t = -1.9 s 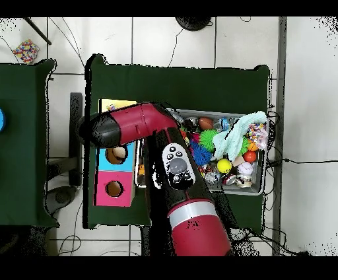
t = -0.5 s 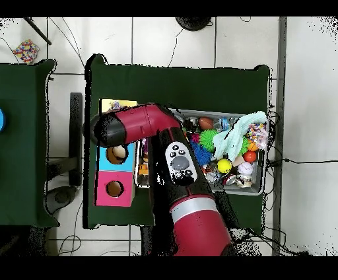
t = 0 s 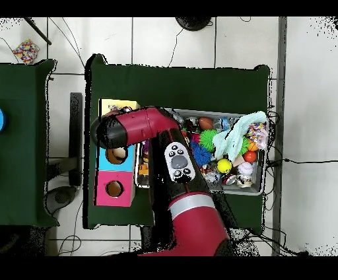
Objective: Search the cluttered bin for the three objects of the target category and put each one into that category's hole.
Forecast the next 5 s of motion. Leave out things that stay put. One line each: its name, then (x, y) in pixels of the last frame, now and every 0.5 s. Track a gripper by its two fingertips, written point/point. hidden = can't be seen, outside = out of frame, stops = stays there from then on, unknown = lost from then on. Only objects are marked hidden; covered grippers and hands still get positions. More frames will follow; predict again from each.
gripper: (124, 115)/(124, 115) (123, 115)/(123, 115) (124, 116)/(124, 116) (123, 118)/(128, 114) (123, 118)/(128, 114) (123, 118)/(128, 114) (123, 119)/(128, 115) (122, 121)/(127, 117) (122, 123)/(128, 119) (135, 128)/(144, 123) (137, 127)/(146, 121)

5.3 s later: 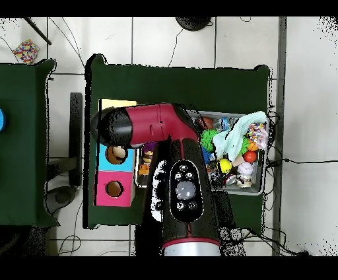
gripper: (140, 125)/(150, 120) (152, 126)/(156, 125) (150, 128)/(150, 128) (143, 126)/(143, 126) (135, 126)/(135, 126) (122, 124)/(122, 124) (118, 117)/(118, 117) (119, 116)/(119, 116) (120, 119)/(120, 119) (121, 123)/(121, 123) (120, 120)/(120, 120)

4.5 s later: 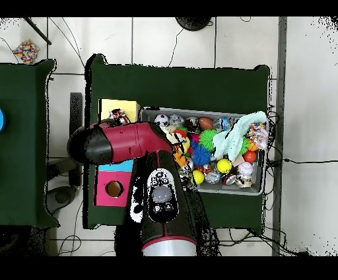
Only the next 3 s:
gripper: (121, 123)/(121, 123) (120, 121)/(120, 121) (119, 115)/(119, 115) (119, 116)/(119, 116) (120, 121)/(120, 121) (121, 120)/(121, 120) (123, 120)/(123, 120)

